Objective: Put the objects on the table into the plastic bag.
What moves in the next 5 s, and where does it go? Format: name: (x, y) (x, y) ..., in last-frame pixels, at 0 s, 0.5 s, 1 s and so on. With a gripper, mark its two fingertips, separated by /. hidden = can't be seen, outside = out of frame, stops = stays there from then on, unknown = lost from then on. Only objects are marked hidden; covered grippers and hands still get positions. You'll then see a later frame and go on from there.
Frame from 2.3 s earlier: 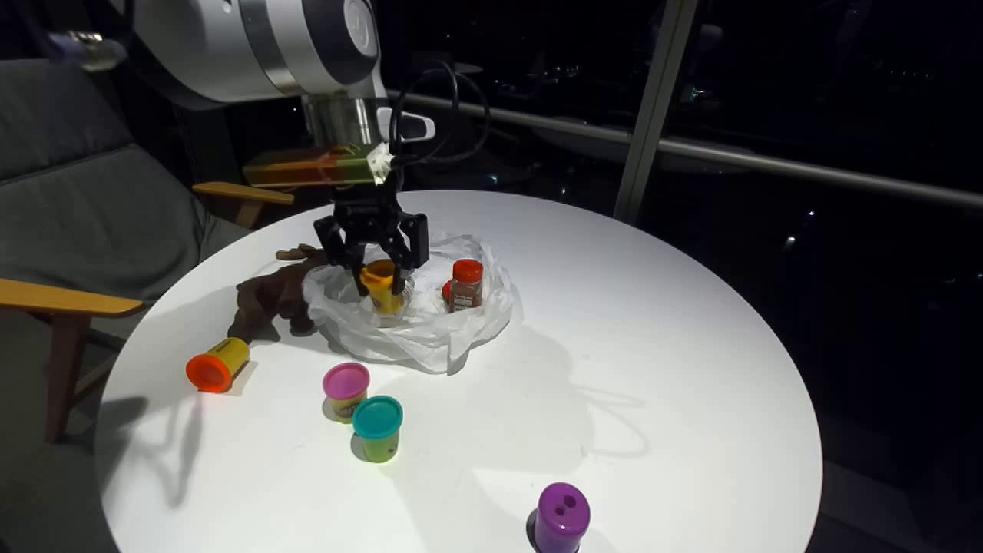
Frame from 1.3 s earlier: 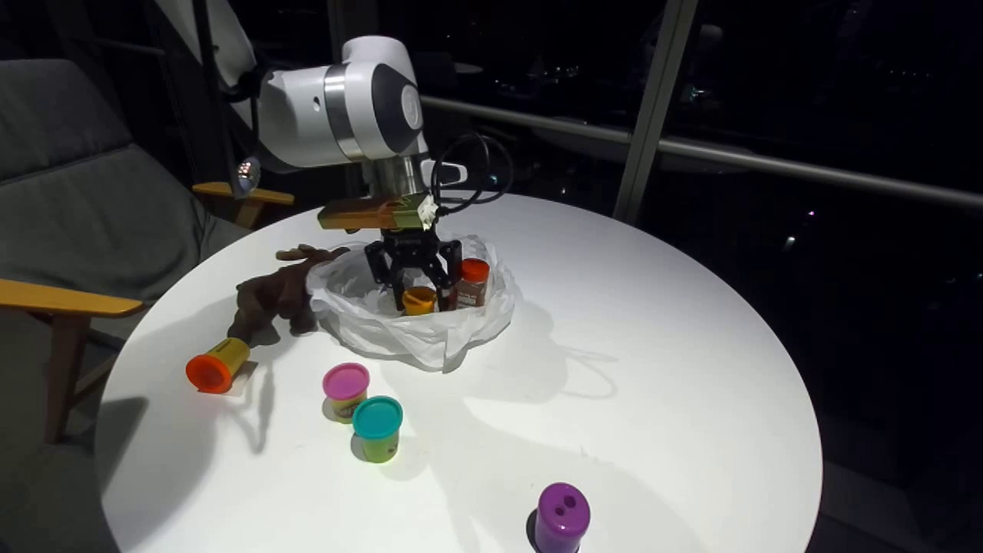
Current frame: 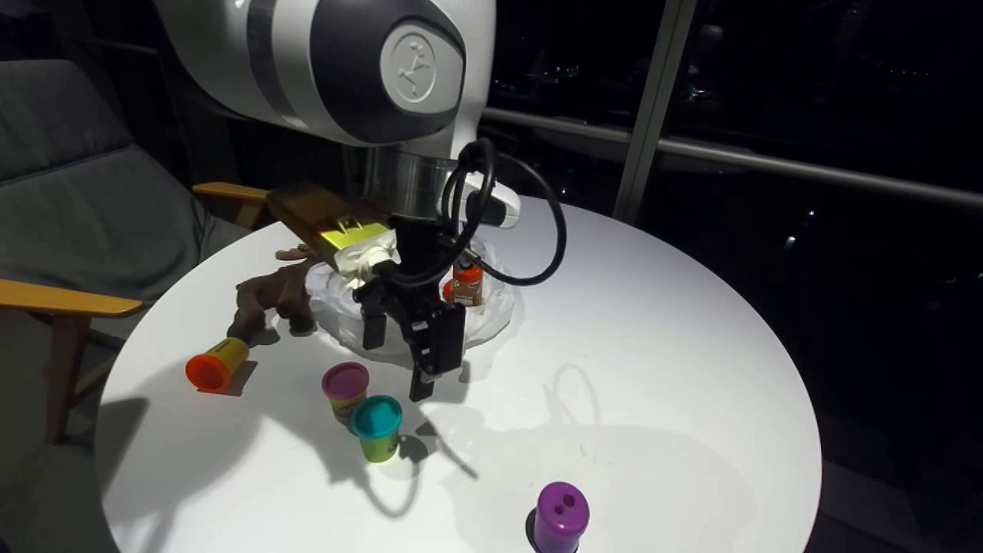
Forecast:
play-doh tub with teal lid: (378, 429) (378, 429) (378, 429) (378, 429) (378, 429) (378, 431) (377, 435) (387, 418) (377, 349) (358, 287) (373, 296)
gripper: (421, 397)/(375, 351) (391, 412)/(369, 358) (377, 412)/(377, 354) (396, 420)/(395, 361) (392, 427)/(391, 367) (394, 445)/(392, 383) (381, 463)/(377, 406) (385, 453)/(383, 416) (389, 344)/(382, 316) (359, 292)/(350, 273) (386, 298)/(375, 281)

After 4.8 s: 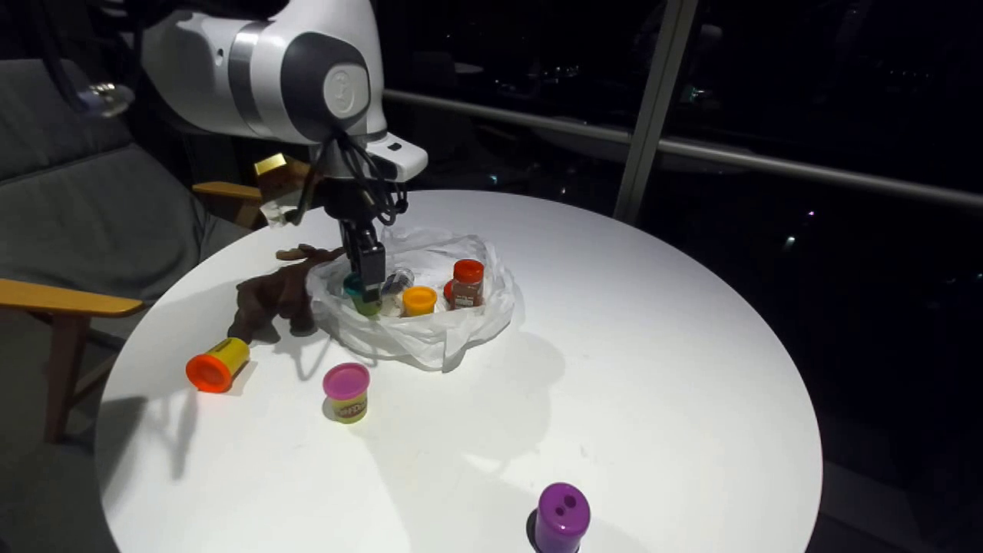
play-doh tub with teal lid: (364, 295) (386, 297) (386, 302) hidden hidden (386, 303) (386, 303) (386, 303) hidden (386, 303) (386, 303)
play-doh tub with pink lid: (347, 392) (347, 392) (347, 392) (347, 392) (347, 392) (347, 392) (344, 392) (353, 383) (359, 327) (353, 252) (391, 254)
gripper: (371, 300)/(361, 283) (393, 300)/(382, 283) (402, 294)/(378, 270) (418, 334)/(371, 314) (393, 383)/(334, 351) (360, 409)/(299, 374) (362, 406)/(307, 372) (379, 397)/(355, 382) (385, 347)/(362, 337) (372, 226)/(353, 219) (401, 249)/(384, 242)

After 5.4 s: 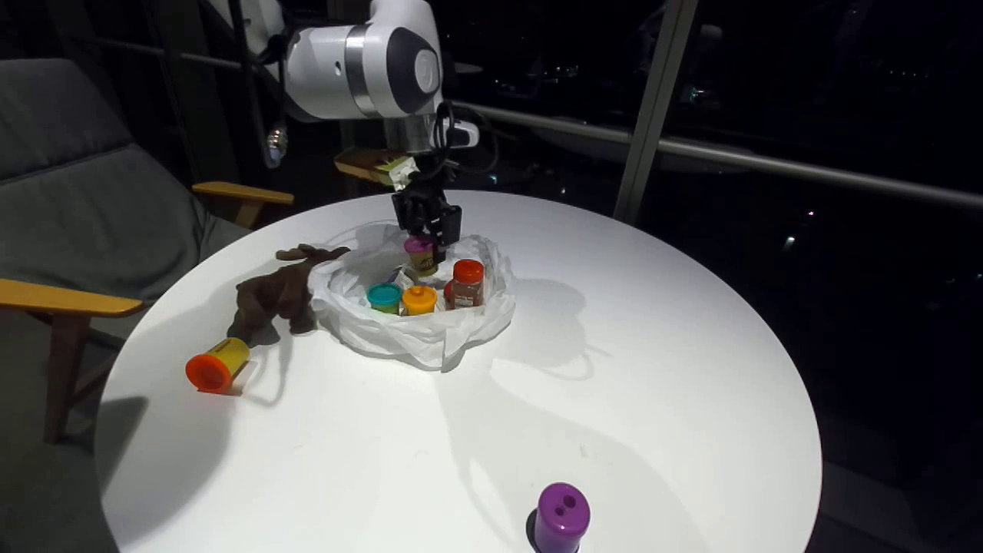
play-doh tub with pink lid: (421, 255) (423, 258) (414, 275) (412, 276) (412, 276) (412, 276) (412, 276) (412, 276) (412, 276) hidden hidden
purple cylindrical container: (561, 521) (561, 521) (561, 521) (561, 521) (561, 521) (561, 521) (561, 521) (561, 521) (561, 521) (556, 520) (529, 460)
gripper: (441, 264)/(424, 257) (440, 270)/(424, 261) (435, 285)/(415, 273) (439, 241)/(405, 222) (508, 183)/(472, 167) (660, 276)/(588, 251) (665, 418)/(588, 364) (633, 483)/(562, 418) (601, 531)/(534, 458) outside/(530, 486) (583, 551)/(550, 510)

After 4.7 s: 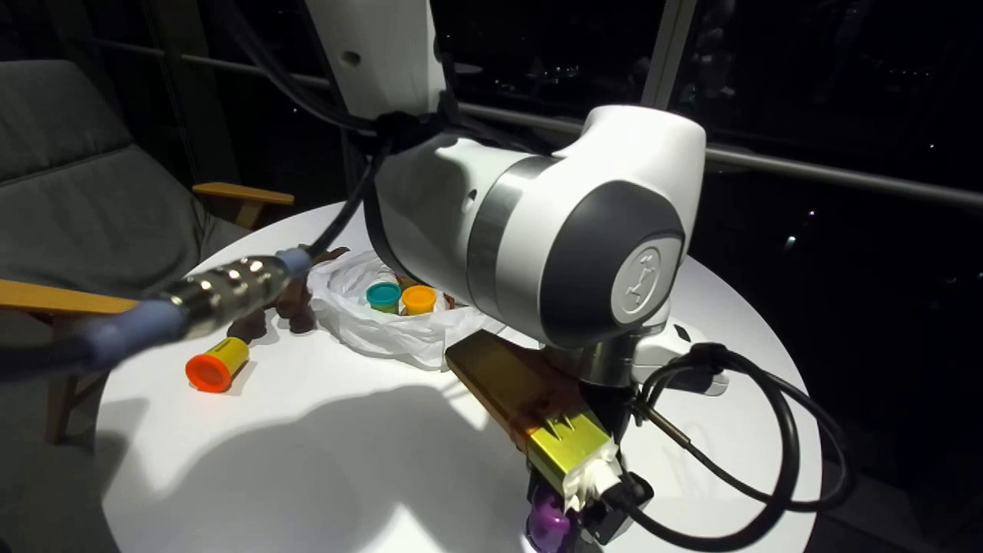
play-doh tub with pink lid: hidden hidden (412, 276) (413, 276) (418, 275) (428, 273) (435, 272) stops
purple cylindrical container: (553, 519) (508, 408) (464, 296) (394, 264) (387, 259) (437, 265) (479, 274) (490, 286) stops
gripper: (579, 551)/(537, 502) (588, 522)/(556, 482) (494, 315)/(469, 298) (388, 257)/(370, 247) (400, 267)/(385, 256) (472, 258)/(458, 246) (484, 275)/(468, 263) (496, 268)/(462, 248) (412, 228)/(379, 211) (344, 256)/(307, 247) (326, 315)/(276, 306)

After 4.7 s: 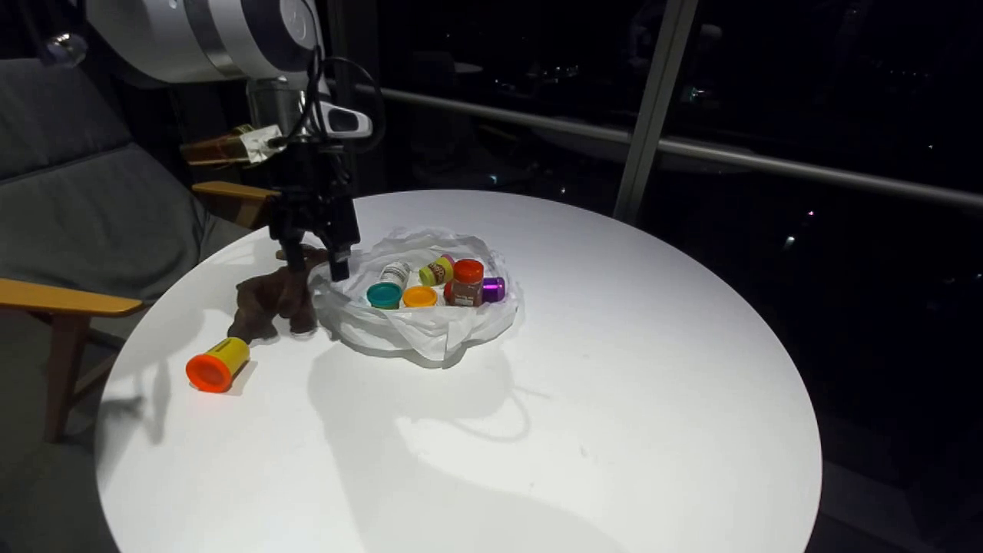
play-doh tub with teal lid: (386, 303) (386, 303) (386, 303) (386, 303) (386, 303) (386, 303) (386, 303) (386, 303) (386, 303) (357, 293) (349, 286)
play-doh tub with pink lid: (436, 272) (436, 272) (436, 272) (436, 272) (436, 272) (436, 272) (436, 272) (436, 272) (436, 272) (409, 270) (396, 267)
purple cylindrical container: (485, 289) (485, 289) (485, 289) (485, 289) (485, 289) (485, 289) (485, 289) (485, 289) (485, 289) (455, 281) (442, 280)
play-doh tub with red-orange lid: (218, 366) (218, 366) (218, 366) (221, 364) (233, 353) (246, 343) (309, 247) (372, 246) (349, 263) (304, 250) (304, 243)
brown plush moose: (283, 293) (283, 293) (283, 293) (283, 293) (283, 293) (283, 293) (283, 293) (283, 293) (280, 293) (262, 281) (260, 276)
white plastic bag: (413, 296) (413, 296) (413, 296) (413, 296) (413, 296) (413, 296) (413, 296) (413, 296) (413, 296) (386, 284) (375, 278)
spice jar with red lid: (467, 286) (467, 286) (467, 286) (467, 286) (467, 286) (467, 286) (467, 286) (467, 286) (467, 286) (444, 278) (430, 273)
small white bottle: (392, 280) (392, 280) (392, 280) (392, 280) (392, 280) (392, 280) (392, 280) (392, 280) (401, 278) (379, 270) (367, 266)
small red object: (452, 292) (452, 292) (452, 292) (452, 292) (452, 292) (452, 292) (452, 292) (452, 292) (452, 292) (421, 282) (407, 278)
gripper: (342, 278)/(301, 271) (311, 323)/(257, 312) (252, 331)/(195, 312) (222, 363)/(165, 342) (229, 373)/(183, 358) (257, 358)/(233, 351) (324, 251)/(305, 244) (397, 245)/(381, 239) (362, 269)/(351, 263) (295, 242)/(282, 231) (372, 176)/(357, 167)

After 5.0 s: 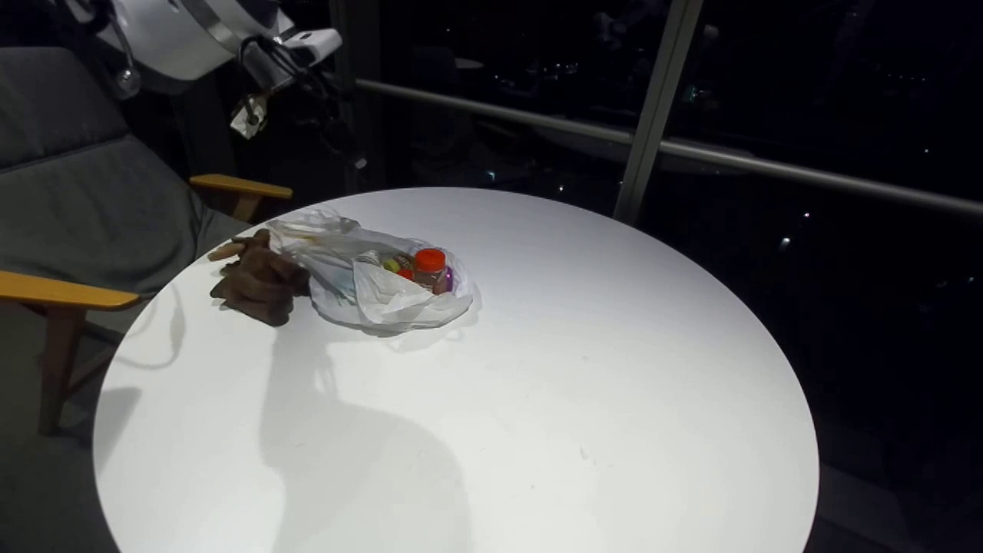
brown plush moose: (260, 276) (260, 276) (260, 276) (260, 276) (260, 276) (260, 276) (262, 280) (278, 289) (292, 259) (302, 211) (319, 178)
gripper: (372, 176)/(357, 167) (329, 123)/(309, 119) (327, 181)/(291, 178) (322, 274)/(267, 265) (274, 285)/(212, 271) (273, 288)/(219, 273) (266, 300)/(215, 289) (289, 301)/(263, 299) (286, 299)/(274, 300) (283, 210)/(271, 210) (311, 176)/(301, 175)

